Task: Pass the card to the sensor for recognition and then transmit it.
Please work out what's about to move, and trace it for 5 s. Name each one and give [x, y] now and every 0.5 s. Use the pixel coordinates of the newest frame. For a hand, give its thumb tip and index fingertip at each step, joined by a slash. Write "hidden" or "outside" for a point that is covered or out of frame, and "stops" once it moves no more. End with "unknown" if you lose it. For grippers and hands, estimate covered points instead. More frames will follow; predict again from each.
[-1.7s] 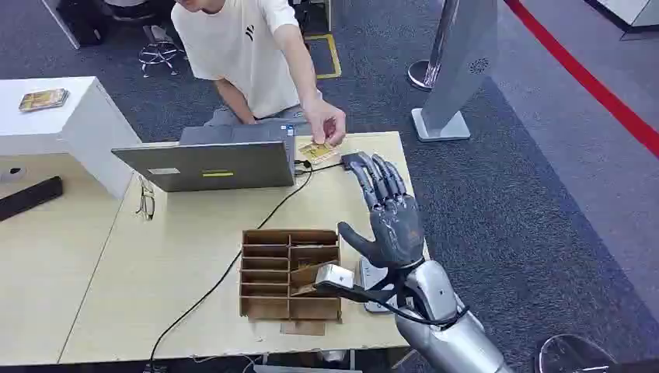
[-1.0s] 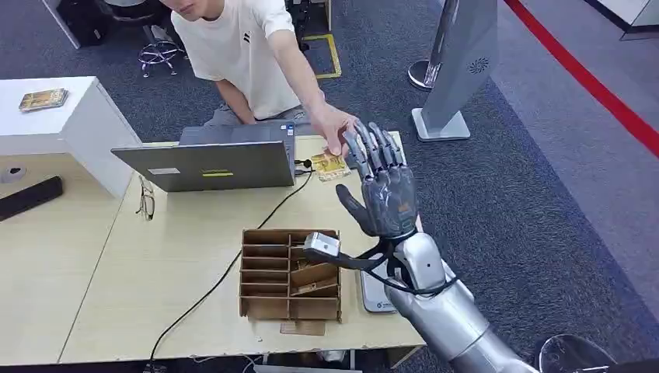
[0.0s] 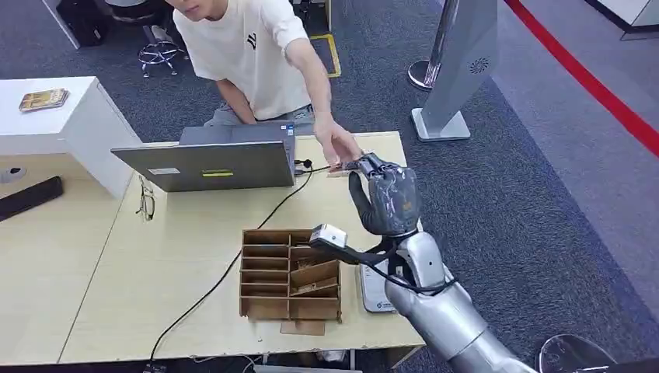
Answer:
yellow printed card: [347, 172] [370, 187] [387, 216] [399, 256] [385, 276] [387, 276] [388, 279] [385, 289] hidden hidden hidden
robot hand: [353, 175]/[351, 165] [383, 188]/[385, 177] [403, 215]/[405, 205] [416, 252]/[416, 242] [397, 271]/[394, 260] [397, 270]/[396, 258] [398, 271]/[397, 258] [394, 280]/[391, 267] stops
human hand: [335, 166]/[353, 164] [310, 144]/[320, 145] [292, 133]/[296, 137] [280, 129]/[278, 135] [280, 129]/[278, 135] [280, 129]/[278, 135] [274, 108]/[273, 111] [248, 25]/[251, 15] [255, 46]/[255, 39] [303, 119]/[311, 121] [311, 134]/[321, 138]

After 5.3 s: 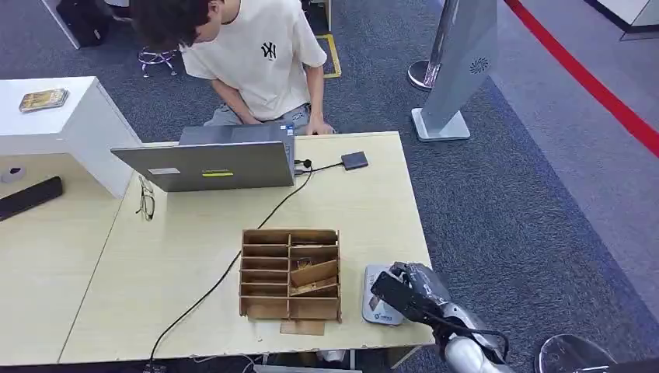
yellow printed card: [382, 295] [391, 284] [391, 276] [384, 249] [369, 221] [361, 172] [351, 136] [331, 136] hidden hidden hidden
robot hand: [393, 282]/[391, 270] [400, 274]/[396, 266] [399, 263]/[394, 258] [391, 238]/[384, 233] [377, 209]/[369, 205] [370, 162]/[363, 156] [363, 131]/[361, 123] [345, 135]/[359, 113] [338, 156]/[360, 116] [334, 180]/[363, 122] [352, 212]/[371, 152]
human hand: [310, 134]/[319, 138] [311, 133]/[321, 137] [311, 131]/[321, 135] [306, 119]/[315, 123] [300, 107]/[309, 114] [327, 131]/[332, 145] [338, 141]/[347, 141] [325, 140]/[333, 144] [300, 132]/[306, 139] [274, 124]/[277, 131] [272, 124]/[273, 131]

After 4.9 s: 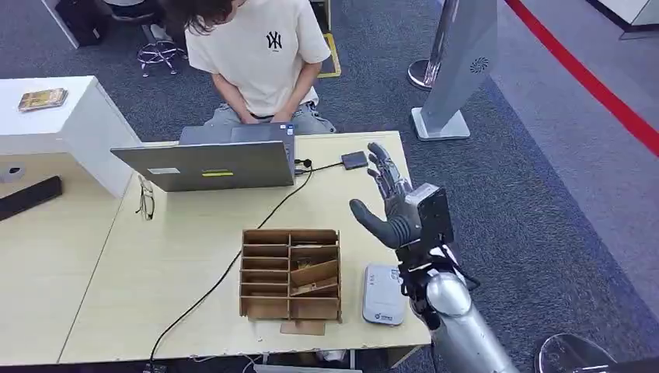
robot hand: [353, 203]/[371, 145] [345, 250]/[372, 177] [336, 267]/[366, 188] [333, 268]/[351, 207] [330, 269]/[337, 227] [327, 269]/[326, 245] [325, 264]/[328, 254] [311, 271]/[308, 256] [302, 263]/[299, 243] [302, 258]/[297, 238] [305, 254]/[301, 238]
human hand: [272, 124]/[273, 131] [273, 125]/[274, 131] [274, 125]/[275, 131] [274, 124]/[275, 131] [274, 124]/[275, 131] [274, 124]/[275, 131] [274, 124]/[275, 131] [273, 124]/[275, 131] [271, 123]/[273, 130] [271, 122]/[273, 130] [280, 125]/[286, 132]

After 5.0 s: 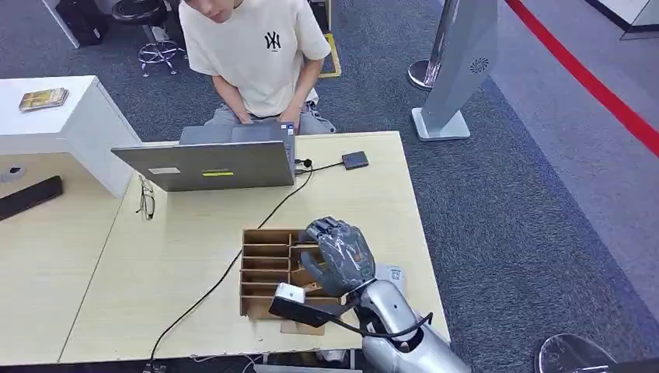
yellow printed card: [308, 245] [308, 245] [308, 245] [308, 245] [309, 244] [310, 244] [311, 243] [312, 244] [314, 243] [327, 225] [346, 212]
robot hand: [305, 254]/[301, 238] [299, 258]/[293, 241] [295, 261]/[288, 242] [296, 261]/[289, 242] [303, 256]/[297, 238] [310, 251]/[306, 234] [314, 248]/[312, 233] [315, 248]/[313, 236] [317, 247]/[315, 238] [333, 229]/[334, 221] [357, 217]/[360, 210]
human hand: [280, 125]/[286, 132] [281, 125]/[288, 133] [279, 124]/[286, 133] [275, 124]/[282, 132] [278, 124]/[284, 132] [281, 124]/[287, 133] [281, 125]/[287, 133] [279, 124]/[285, 132] [279, 124]/[285, 132] [284, 123]/[290, 133] [286, 105]/[291, 114]

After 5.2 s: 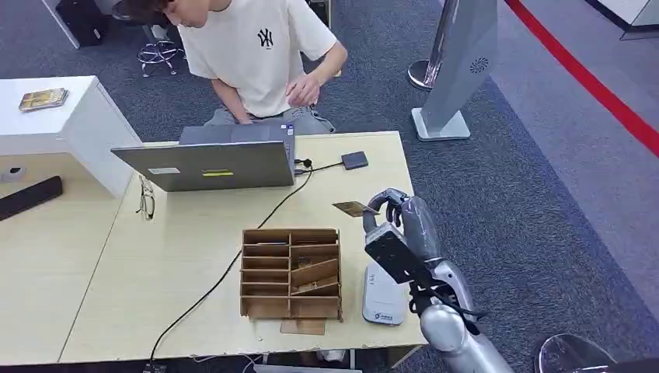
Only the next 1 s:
robot hand: [368, 214]/[371, 207] [369, 216]/[371, 209] [360, 203]/[364, 196]
human hand: [287, 93]/[290, 101] [295, 95]/[306, 116] [304, 137]/[318, 155]

